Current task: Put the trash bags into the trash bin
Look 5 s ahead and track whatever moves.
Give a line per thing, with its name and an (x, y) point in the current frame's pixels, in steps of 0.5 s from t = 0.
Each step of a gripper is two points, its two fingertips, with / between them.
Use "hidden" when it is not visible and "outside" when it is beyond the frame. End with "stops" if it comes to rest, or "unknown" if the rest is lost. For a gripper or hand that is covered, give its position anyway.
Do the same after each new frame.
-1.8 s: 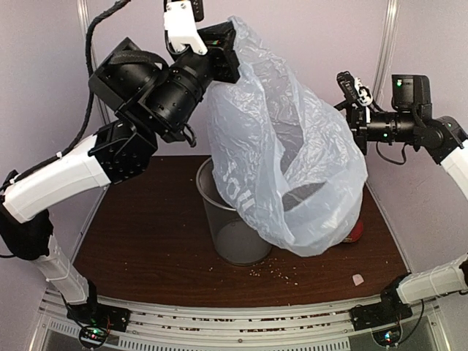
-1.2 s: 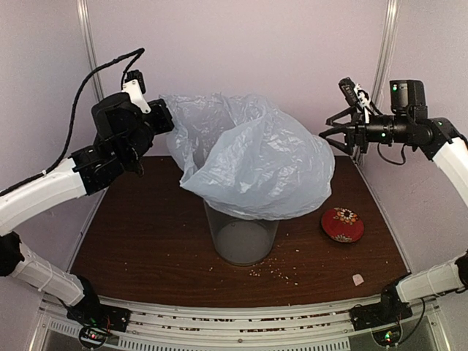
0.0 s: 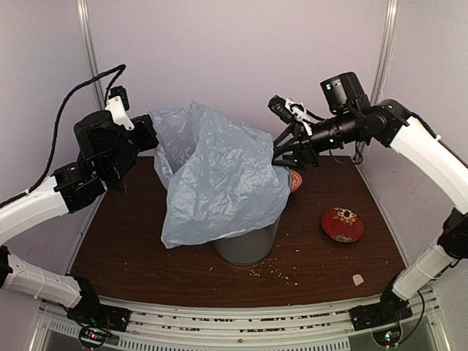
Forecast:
translucent plastic trash bag: (218, 175) (216, 172) (215, 169) (213, 176) (213, 181) (215, 182) (219, 180) (226, 177) (227, 177) (234, 176) (240, 175)
gray mesh trash bin: (245, 207) (248, 206) (252, 205) (254, 207) (255, 208) (255, 209) (260, 210) (263, 211) (263, 211) (263, 211) (267, 212)
robot's left gripper: (151, 118)/(152, 118) (161, 121)/(162, 121) (164, 125)/(164, 124) (167, 124)/(167, 124) (171, 137)/(171, 137) (167, 136)/(167, 136) (161, 131)/(161, 131) (174, 129)/(174, 129) (183, 127)/(184, 127) (194, 128)/(195, 128) (213, 128)/(213, 128)
robot's right gripper: (269, 161)/(272, 149) (249, 168)/(256, 159) (251, 187)/(259, 175) (247, 220)/(252, 206) (244, 230)/(249, 217) (254, 205)/(259, 188) (275, 200)/(278, 185) (286, 187)/(284, 166) (279, 205)/(276, 185) (268, 193)/(268, 187) (278, 201)/(280, 193)

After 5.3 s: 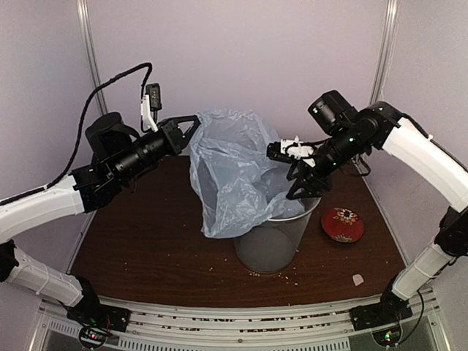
translucent plastic trash bag: (241, 174) (241, 182) (242, 184) (245, 180) (250, 171) (263, 175) (270, 178) (273, 190) (276, 202) (279, 191) (281, 192)
robot's left gripper: (200, 119)/(201, 119) (202, 127)/(202, 127) (206, 124)/(206, 124) (203, 123)/(203, 123) (198, 124)/(198, 124) (223, 122)/(223, 122) (212, 140)/(212, 140) (204, 177)/(204, 177) (211, 191)/(211, 191) (220, 174)/(220, 174) (216, 168)/(216, 168)
robot's right gripper: (289, 197)/(289, 178) (262, 149)/(262, 131) (210, 161)/(216, 147) (211, 146)/(211, 146) (299, 122)/(299, 122) (334, 147)/(334, 147) (352, 176)/(352, 176) (354, 205)/(354, 205) (350, 215)/(350, 214) (349, 200)/(349, 199) (352, 215)/(358, 192)

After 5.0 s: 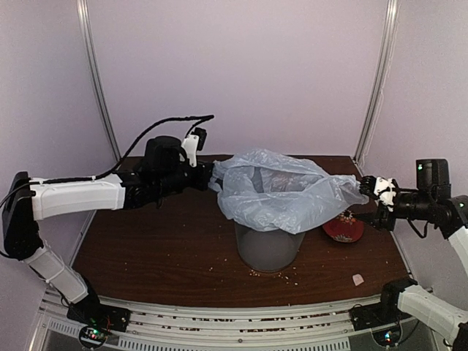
translucent plastic trash bag: (281, 192) (280, 190) (279, 191) (279, 191) (280, 190) (282, 188) (282, 182) (279, 185) stops
robot's left gripper: (216, 168)/(216, 168) (216, 156)/(216, 156) (215, 155)/(215, 155) (218, 156)/(218, 156) (220, 158)/(220, 159) (219, 158)/(219, 158) (225, 168)/(225, 168) (221, 187)/(221, 187) (206, 193)/(207, 193) (174, 185)/(192, 192) (192, 186)/(204, 202)
robot's right gripper: (352, 215)/(358, 192) (366, 184)/(368, 163) (339, 158)/(347, 150) (321, 171)/(328, 159) (310, 178)/(316, 161) (308, 166)/(314, 156) (304, 160)/(308, 157) (303, 182)/(306, 179) (312, 185)/(318, 180) (342, 168)/(351, 162) (357, 163)/(362, 151)

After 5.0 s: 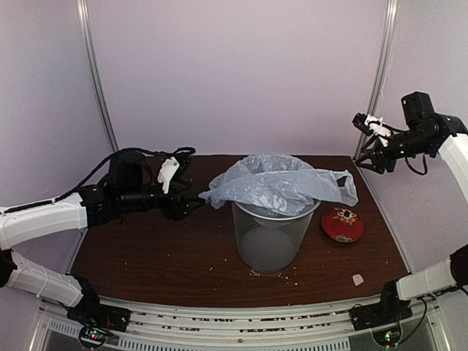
translucent plastic trash bag: (277, 186) (277, 186) (278, 186) (280, 186) (281, 189) (278, 198) (282, 202) (282, 208) (276, 216) (275, 219) (273, 221)
gray mesh trash bin: (273, 212) (273, 212) (273, 212) (273, 212) (274, 214) (276, 220) (278, 220) (279, 222) (277, 225) stops
robot's left gripper: (192, 186)/(204, 202) (206, 193)/(213, 205) (211, 196)/(213, 201) (211, 197)/(211, 197) (213, 209)/(214, 209) (205, 227)/(205, 227) (210, 222)/(210, 222) (222, 246)/(222, 246) (208, 255)/(209, 260) (206, 245)/(211, 276) (196, 187)/(213, 221)
robot's right gripper: (357, 163)/(362, 151) (343, 180)/(344, 168) (346, 185)/(347, 171) (333, 178)/(334, 171) (347, 187)/(347, 187) (355, 225)/(355, 225) (358, 227)/(358, 227) (344, 248)/(344, 248) (331, 248)/(330, 243) (350, 257)/(343, 224) (328, 233)/(332, 198)

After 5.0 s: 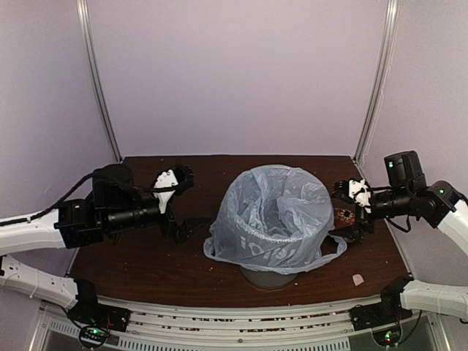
translucent plastic trash bag: (273, 221) (269, 219) (245, 211) (235, 209) (234, 208) (234, 208) (237, 207) (242, 205) (241, 200) stops
gray mesh trash bin: (276, 227) (270, 225) (244, 217) (235, 214) (234, 214) (234, 214) (235, 214) (239, 214) (239, 214) stops
robot's left gripper: (195, 186)/(212, 220) (214, 202)/(227, 236) (196, 197)/(214, 228) (158, 175)/(177, 203) (241, 149)/(243, 151) (241, 191)/(241, 191) (241, 223)/(241, 223) (239, 234)/(240, 234) (238, 242)/(238, 242) stops
robot's right gripper: (330, 232)/(333, 196) (315, 227)/(321, 198) (287, 220)/(291, 191) (282, 228)/(282, 198) (312, 225)/(314, 200) (300, 238)/(307, 221) (290, 236)/(294, 230) (290, 239)/(291, 238) (289, 234)/(291, 231) stops

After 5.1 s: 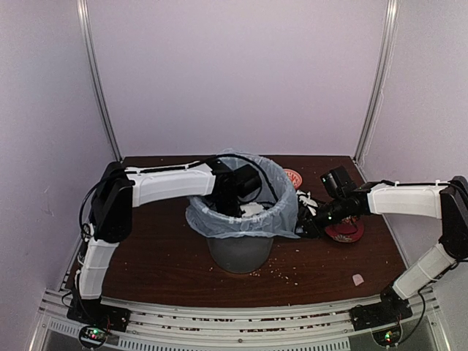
robot's left gripper: (240, 243)/(240, 243) (242, 219)/(244, 223) (237, 182)/(244, 194) (156, 181)/(175, 188) (177, 217)/(192, 218) (190, 227)/(201, 226) (188, 230)/(199, 230) (171, 224)/(187, 225) (159, 190)/(179, 192) (131, 144)/(158, 152) (122, 153)/(149, 161)
robot's right gripper: (289, 234)/(291, 229) (289, 234)/(291, 229) (289, 231)/(291, 227) (290, 231)/(292, 225) (289, 228)/(292, 223) (288, 231)/(291, 225) (288, 233)/(291, 227) (305, 215)/(309, 206) (315, 200)/(322, 192) (349, 133)/(373, 134) (360, 136)/(386, 140)

